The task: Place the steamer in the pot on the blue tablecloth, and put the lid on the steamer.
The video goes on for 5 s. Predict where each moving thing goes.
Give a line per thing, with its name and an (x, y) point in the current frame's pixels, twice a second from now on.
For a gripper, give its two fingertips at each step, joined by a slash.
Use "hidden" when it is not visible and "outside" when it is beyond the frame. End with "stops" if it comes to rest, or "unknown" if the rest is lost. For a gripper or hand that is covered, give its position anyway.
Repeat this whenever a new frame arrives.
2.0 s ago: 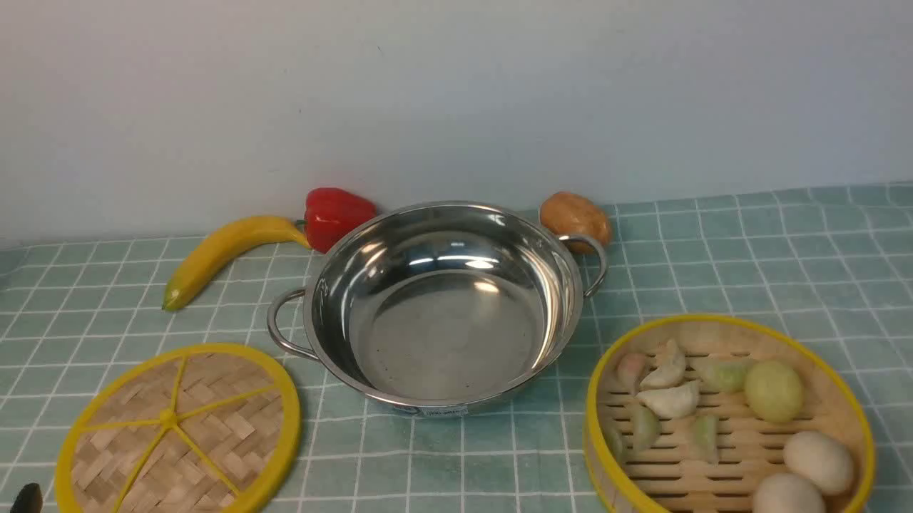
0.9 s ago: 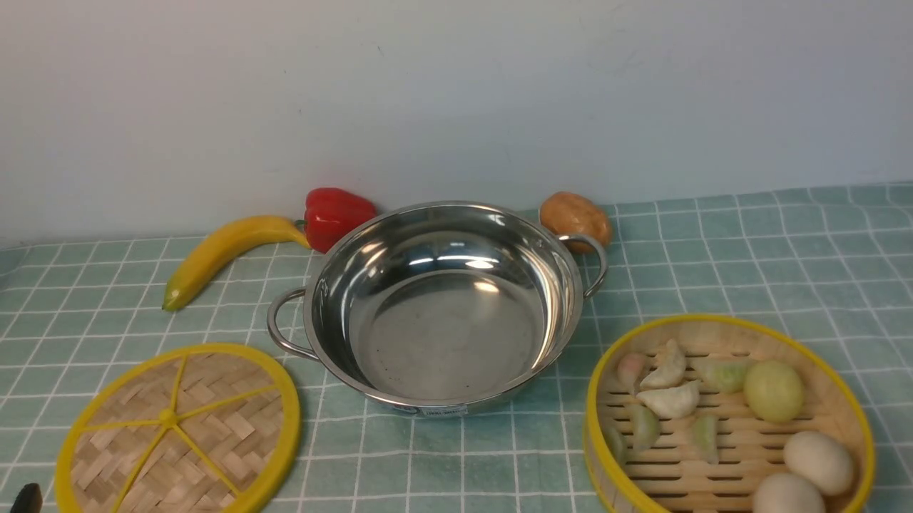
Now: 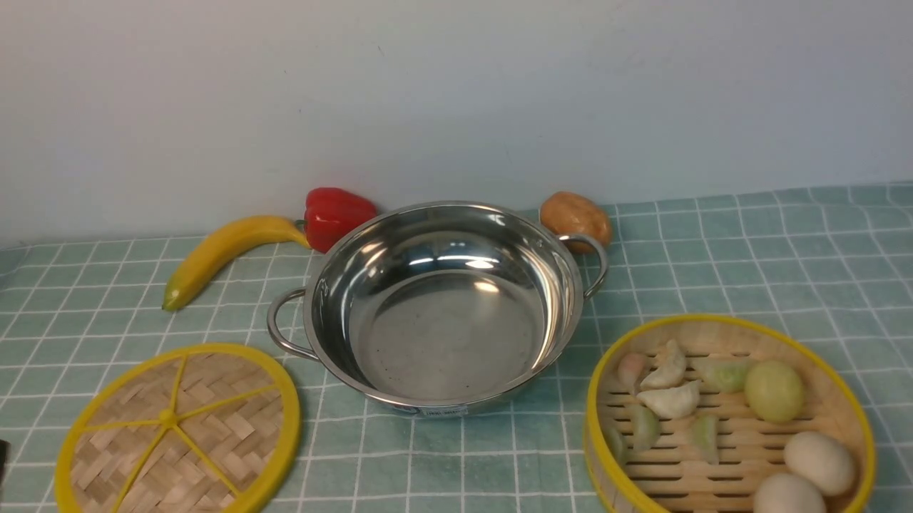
bamboo steamer basket with yellow rim: (729, 433) (729, 433) (729, 433) (729, 433) (739, 427) (750, 421) (740, 360) (579, 201) (445, 265) (447, 299) (442, 301)
robot's left gripper: outside outside (98, 402)/(137, 402) (68, 428)/(107, 428) (83, 422)/(119, 423) (88, 410)/(124, 412) (89, 409)/(125, 410) (92, 401)/(127, 403) (92, 401)/(127, 403) (92, 401)/(127, 403) (100, 388)/(135, 389)
robot's right gripper: outside outside outside (887, 385)/outside (852, 402)/(881, 402) (848, 422)/(856, 422) (894, 332)/(903, 332) (696, 169)/(703, 169) (539, 227)/(545, 226) (535, 267)/(541, 266) (523, 262)/(541, 259)

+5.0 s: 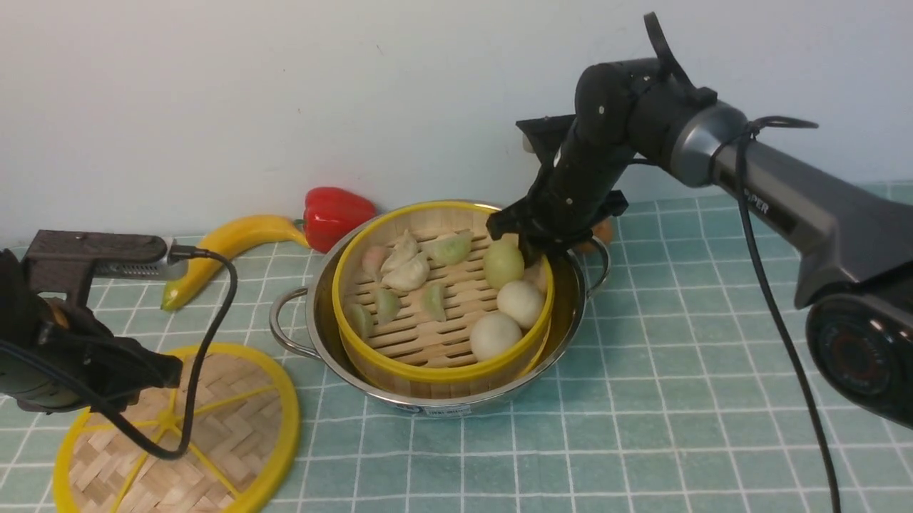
woven bamboo lid with yellow spokes: (178, 436) (178, 436) (164, 440) (168, 229) (343, 264) (446, 285) stops
robot's left gripper: (100, 388)/(135, 389) (149, 407)/(179, 408) (156, 414)/(172, 413) (151, 180)/(169, 183) (436, 227)/(449, 234) (446, 239)/(459, 246) (445, 247)/(457, 254) (438, 244)/(451, 251) (438, 244)/(451, 251) (416, 228)/(455, 250) outside
robot's right gripper: (523, 262)/(541, 259) (524, 144)/(559, 139) outside outside outside outside outside outside outside outside outside

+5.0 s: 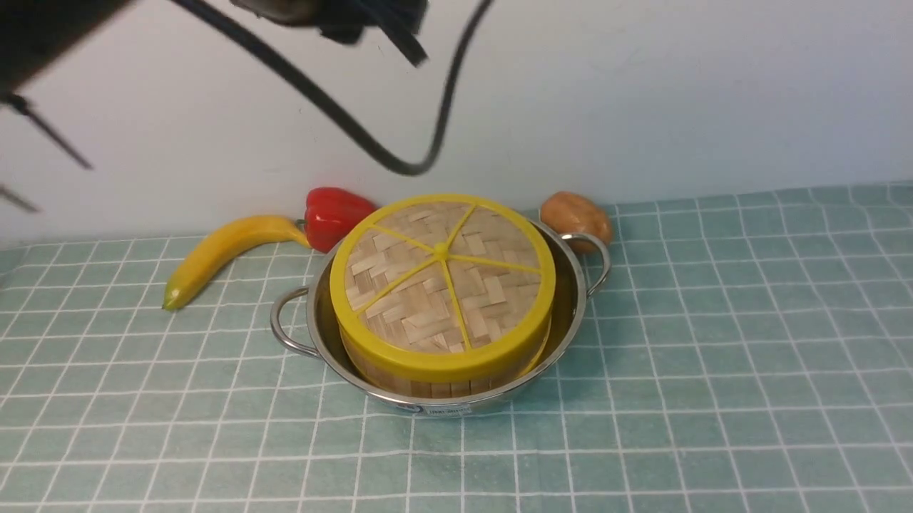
robot's left gripper: outside outside (327, 265)/(327, 265) (343, 288)/(349, 292) (12, 390)/(28, 392) outside outside outside/(19, 488) stops

